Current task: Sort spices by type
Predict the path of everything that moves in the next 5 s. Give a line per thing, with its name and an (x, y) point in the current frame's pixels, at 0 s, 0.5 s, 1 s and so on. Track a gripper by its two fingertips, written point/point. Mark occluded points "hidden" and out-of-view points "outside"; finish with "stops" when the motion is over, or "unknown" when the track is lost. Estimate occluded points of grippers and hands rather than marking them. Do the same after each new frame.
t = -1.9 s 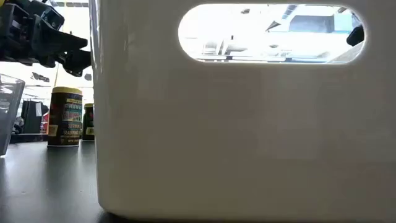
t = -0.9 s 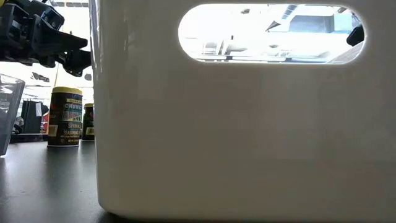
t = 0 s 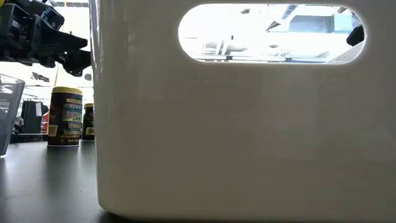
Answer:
right gripper: (329, 68)/(322, 78) (329, 68)/(322, 78) (329, 68)/(322, 78) (329, 68)/(322, 78) (329, 68)/(322, 78) (329, 68)/(322, 78) (328, 68)/(321, 78) (327, 64)/(319, 75) (321, 50)/(311, 65) (319, 38)/(309, 58) (312, 38)/(305, 60)

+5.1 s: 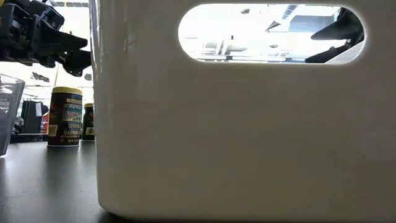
right gripper: (311, 38)/(304, 61) (304, 31)/(302, 54) (297, 24)/(299, 47) (281, 26)/(290, 45) (267, 56)/(285, 62) (266, 93)/(293, 94) (269, 107)/(296, 107) (270, 118)/(295, 118) (272, 121)/(293, 121) (273, 119)/(290, 119) (271, 109)/(289, 109)

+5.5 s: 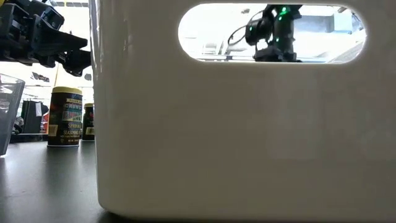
right gripper: (269, 98)/(287, 98) (268, 87)/(287, 89) (260, 93)/(278, 95) (256, 110)/(274, 111) (258, 118)/(277, 118) (263, 120)/(281, 121) (266, 112)/(284, 113) (275, 93)/(293, 94) (314, 57)/(341, 60) outside outside

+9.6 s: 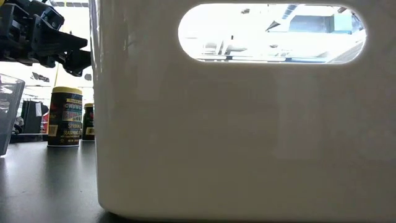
right gripper: outside outside outside outside outside outside (193, 25)/(201, 37) (184, 63)/(205, 71) (174, 101)/(209, 105) (173, 109)/(205, 112) (171, 109)/(195, 113)

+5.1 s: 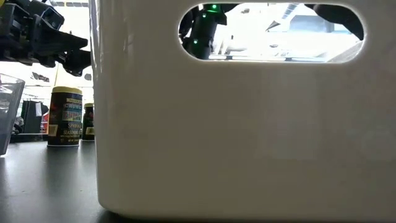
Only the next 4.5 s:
green-label glass spice jar: hidden hidden (186, 42) (220, 23) (253, 21) (247, 46) (253, 59) (277, 56) (296, 58) (294, 80)
right gripper: (171, 108)/(193, 113) (170, 71)/(192, 76) (174, 35)/(199, 41) (206, 13)/(238, 20) (234, 13)/(274, 19) (221, 41)/(272, 40) (218, 56)/(281, 50) (231, 52)/(307, 45) (242, 54)/(329, 46) (241, 76)/(331, 69)

